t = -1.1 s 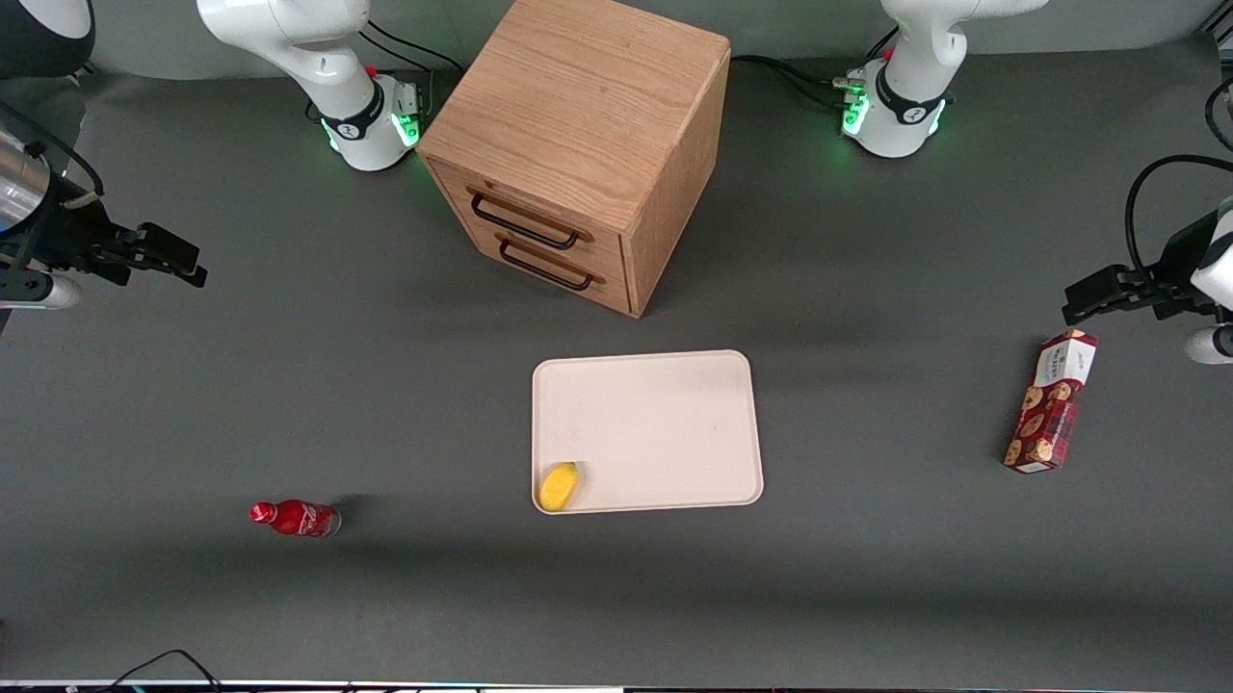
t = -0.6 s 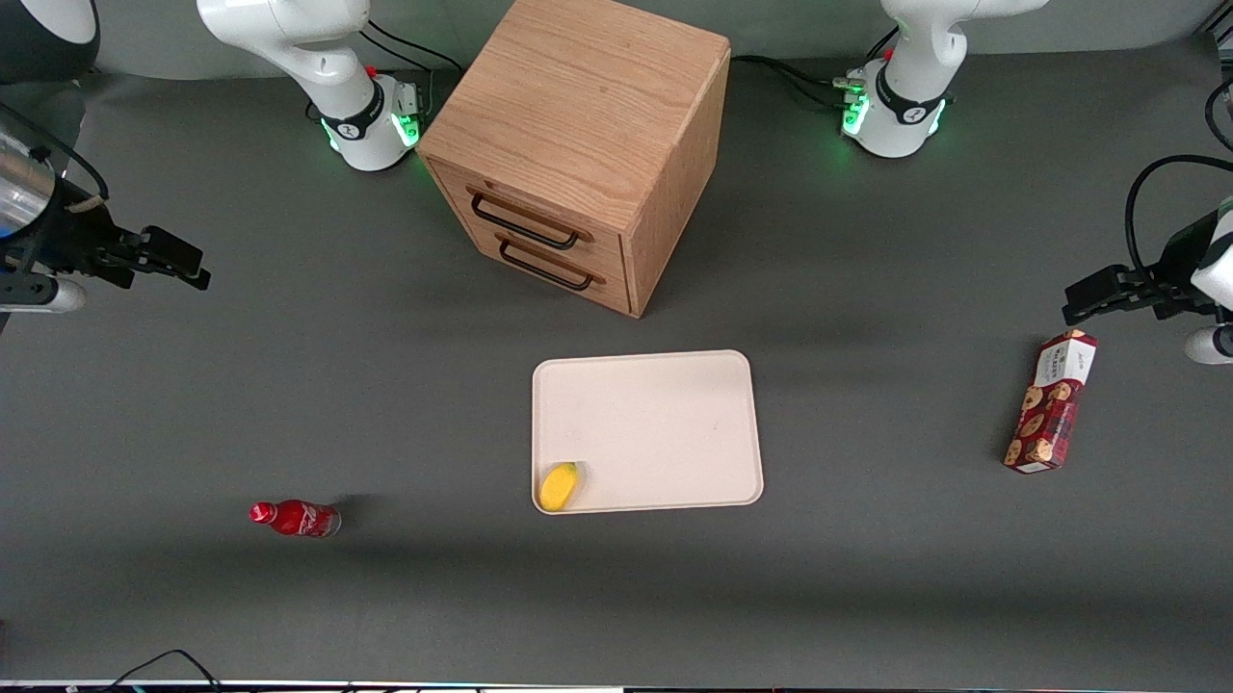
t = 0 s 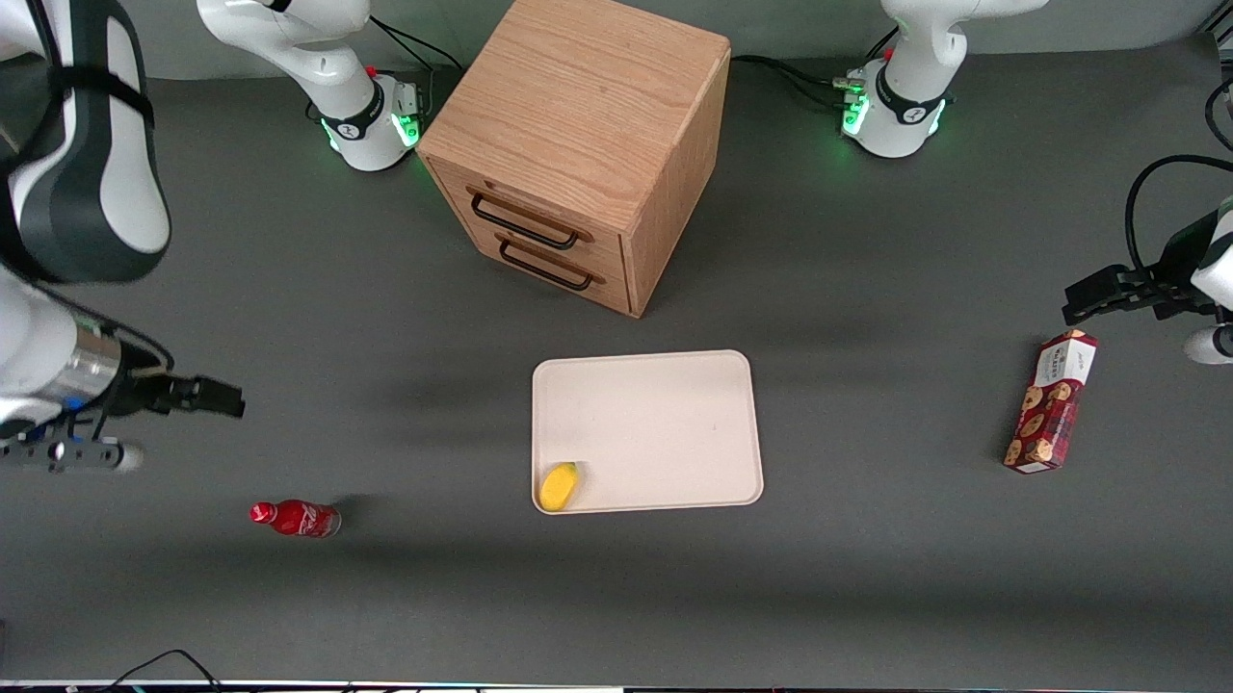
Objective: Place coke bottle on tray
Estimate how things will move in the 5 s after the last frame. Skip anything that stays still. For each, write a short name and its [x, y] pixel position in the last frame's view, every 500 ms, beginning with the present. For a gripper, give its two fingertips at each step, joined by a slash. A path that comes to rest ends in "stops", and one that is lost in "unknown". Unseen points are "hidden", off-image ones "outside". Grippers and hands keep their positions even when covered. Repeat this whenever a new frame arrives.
red coke bottle: [299, 518] [299, 518] [299, 518] [299, 518] [299, 518] [297, 520] [234, 454] [307, 382] [431, 375] [537, 383] [554, 402]
gripper: [173, 404]/[240, 407] [199, 502]/[262, 506] [236, 515]/[295, 518] [246, 518]/[304, 521] [264, 518]/[298, 520] [268, 520]/[290, 521] [188, 456]/[215, 457] [255, 365]/[284, 369] [417, 329]/[444, 336] [511, 369]/[534, 376] [532, 390]/[554, 396]

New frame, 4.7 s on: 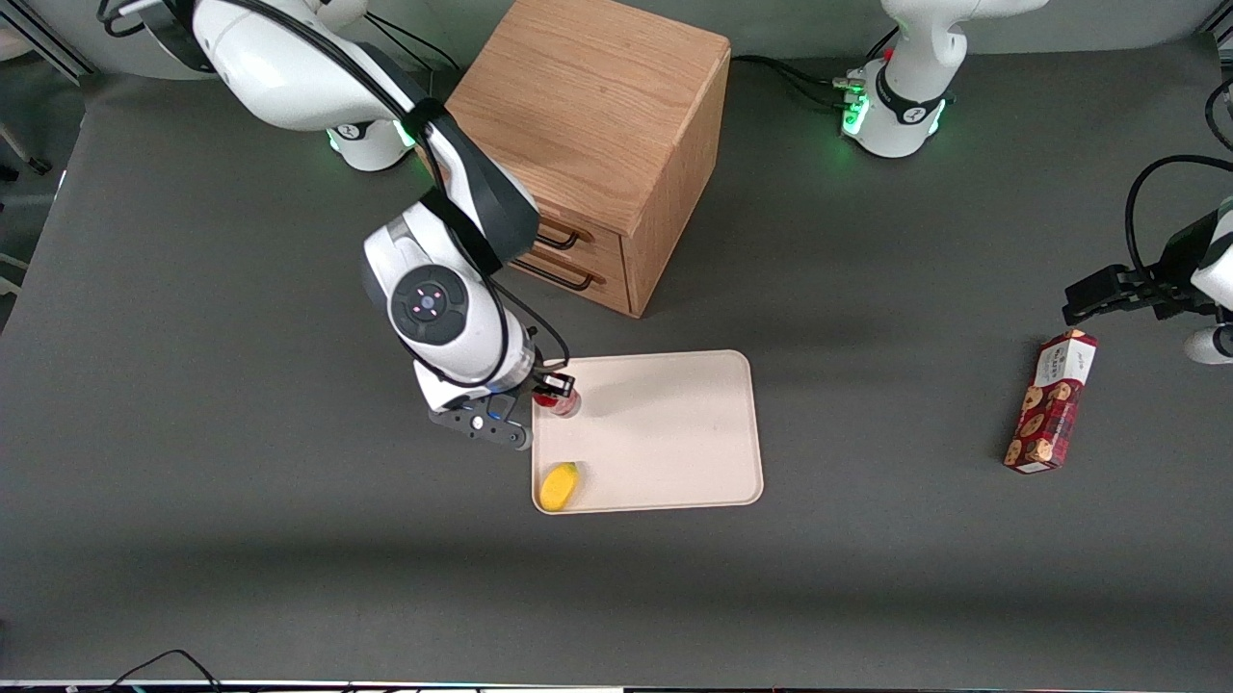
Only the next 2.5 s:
gripper: [532, 384]/[554, 391] [531, 398]/[553, 404] [530, 404]/[553, 410] [482, 385]/[542, 396] [254, 345]/[324, 352] [111, 301]/[183, 303]

